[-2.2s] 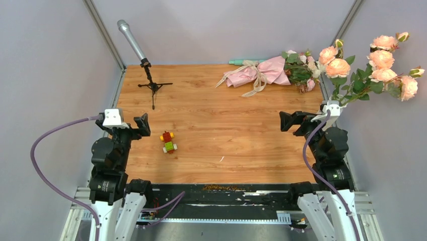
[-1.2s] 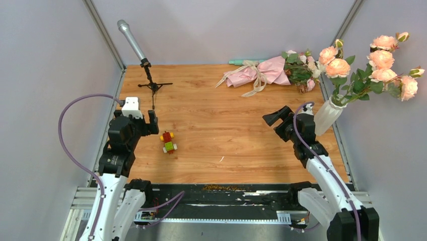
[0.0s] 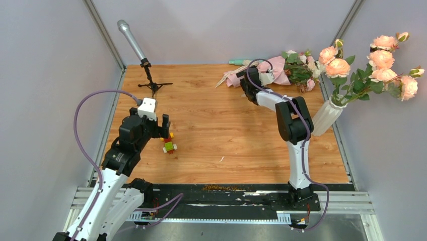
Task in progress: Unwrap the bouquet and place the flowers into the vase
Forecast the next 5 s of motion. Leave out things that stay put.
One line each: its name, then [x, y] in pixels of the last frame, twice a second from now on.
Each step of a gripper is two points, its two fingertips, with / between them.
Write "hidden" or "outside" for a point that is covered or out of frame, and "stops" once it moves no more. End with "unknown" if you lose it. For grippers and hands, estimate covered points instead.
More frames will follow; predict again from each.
pink-wrapped flower bouquet: [277, 72] [276, 71] [276, 71] [276, 71] [276, 71] [276, 71] [277, 75] [270, 83] [246, 93] [222, 102] [209, 108]
cream ribbon: [247, 75] [246, 75] [246, 74] [246, 74] [246, 74] [246, 75] [245, 80] [240, 91] [225, 110] [210, 128] [202, 138]
robot's left gripper: [149, 117]/[169, 122] [147, 117]/[168, 121] [147, 117]/[167, 121] [146, 117]/[167, 120] [146, 117]/[167, 120] [146, 117]/[167, 120] [144, 116]/[165, 120] [143, 116]/[165, 119] [143, 116]/[164, 119] [143, 117]/[164, 120] [158, 121]/[176, 122]
robot's right gripper: [241, 73]/[247, 86] [245, 74]/[250, 88] [247, 73]/[250, 87] [247, 70]/[251, 83] [248, 70]/[250, 83] [250, 72]/[251, 80] [251, 82]/[251, 83] [246, 87]/[246, 87] [218, 101]/[219, 101] [205, 121]/[206, 121] [211, 137]/[212, 137]

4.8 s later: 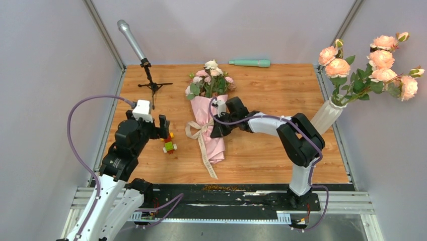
robot's left gripper: [149, 118]/[169, 121] [168, 131]/[183, 129] [184, 142]/[198, 140] [189, 144]/[202, 142] [192, 153]/[204, 151] [196, 150]/[204, 149] [199, 150]/[204, 150] [201, 147]/[201, 147] [198, 138]/[198, 138] [197, 131]/[197, 131] [194, 130]/[194, 130]
robot's right gripper: [211, 136]/[211, 136] [209, 137]/[215, 134] [214, 127]/[225, 120] [224, 132]/[236, 126] [228, 136]/[240, 130] [229, 136]/[241, 131] [229, 136]/[241, 132] [230, 137]/[242, 133] [231, 140]/[242, 137] [231, 138]/[242, 136] [224, 131]/[233, 130]

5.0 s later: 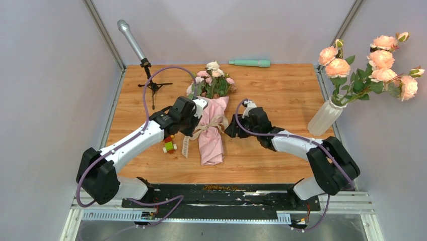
robot's right gripper: [225, 131]/[233, 130] [222, 130]/[226, 130] [219, 131]/[219, 131] [210, 130]/[210, 130] [206, 135]/[207, 135] [220, 126]/[228, 123] [221, 128]/[228, 126] [218, 124]/[221, 124] [217, 123]/[217, 123] [202, 132]/[203, 132] [202, 134]/[205, 133]

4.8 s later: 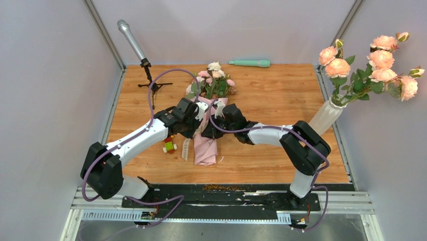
robot's left gripper: [193, 134]/[193, 134] [193, 134]/[193, 134] [193, 134]/[193, 134] [193, 134]/[193, 134] [193, 134]/[193, 134] [193, 134]/[193, 134] [193, 134]/[193, 134] [191, 131]/[191, 131] [184, 128]/[184, 128] [182, 127]/[182, 127] [178, 126]/[178, 126]
robot's right gripper: [202, 134]/[203, 134] [202, 129]/[210, 126] [224, 128]/[235, 124] [230, 131]/[239, 129] [223, 129]/[232, 125] [217, 131]/[226, 125] [218, 126]/[220, 125] [222, 125]/[222, 125] [226, 125]/[226, 124] [230, 127]/[230, 127] [233, 127]/[233, 127]

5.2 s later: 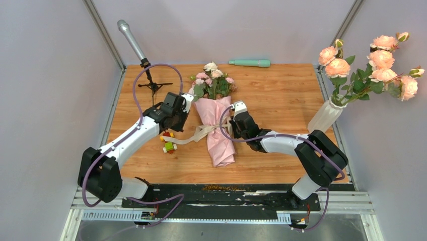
robot's left gripper: [181, 126]/[181, 127] [190, 134]/[200, 139] [195, 133]/[206, 138] [200, 131]/[206, 134] [202, 131]/[204, 132] [203, 129]/[203, 129] [202, 126]/[202, 126] [199, 127]/[199, 127] [196, 125]/[196, 125] [190, 121]/[190, 121] [186, 118]/[186, 118]
robot's right gripper: [233, 127]/[234, 127] [231, 129]/[231, 129] [228, 130]/[228, 130] [227, 131]/[228, 131] [227, 131]/[228, 131] [231, 129]/[231, 129] [235, 128]/[236, 128] [240, 129]/[241, 129] [245, 131]/[246, 131] [249, 132]/[249, 132] [254, 133]/[255, 133]

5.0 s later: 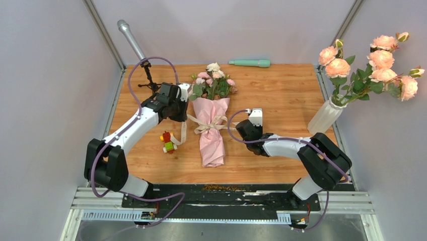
robot's left gripper: [186, 118]/[186, 118] [183, 117]/[183, 117] [179, 114]/[179, 114] [177, 113]/[177, 113] [174, 112]/[174, 112] [170, 112]/[170, 112] [164, 110]/[164, 110] [151, 107]/[151, 107] [140, 105]/[140, 105] [125, 104]/[125, 104] [119, 105]/[122, 104]
robot's right gripper: [254, 133]/[255, 133] [262, 134]/[263, 134] [266, 135]/[267, 135] [272, 134]/[272, 134] [277, 133]/[278, 133] [280, 134]/[280, 135] [280, 135]/[281, 135] [280, 135]/[281, 135] [281, 135]/[282, 135] [285, 135]/[286, 135] [300, 132]/[301, 133]

